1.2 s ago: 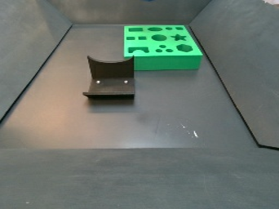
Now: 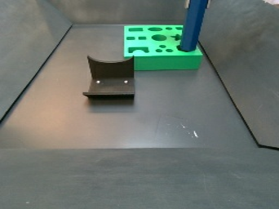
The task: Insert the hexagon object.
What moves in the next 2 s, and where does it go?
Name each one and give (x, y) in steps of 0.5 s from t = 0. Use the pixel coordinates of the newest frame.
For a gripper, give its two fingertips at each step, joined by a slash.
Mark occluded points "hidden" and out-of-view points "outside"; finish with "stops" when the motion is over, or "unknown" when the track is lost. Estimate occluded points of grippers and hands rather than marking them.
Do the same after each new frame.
blue hexagonal peg: (194, 19) (191, 20) (189, 21) (188, 28) (187, 35)
robot gripper: (186, 8)/(208, 8) (183, 9)/(204, 9) (180, 9)/(202, 10) (180, 17)/(200, 18) (179, 26)/(198, 26)

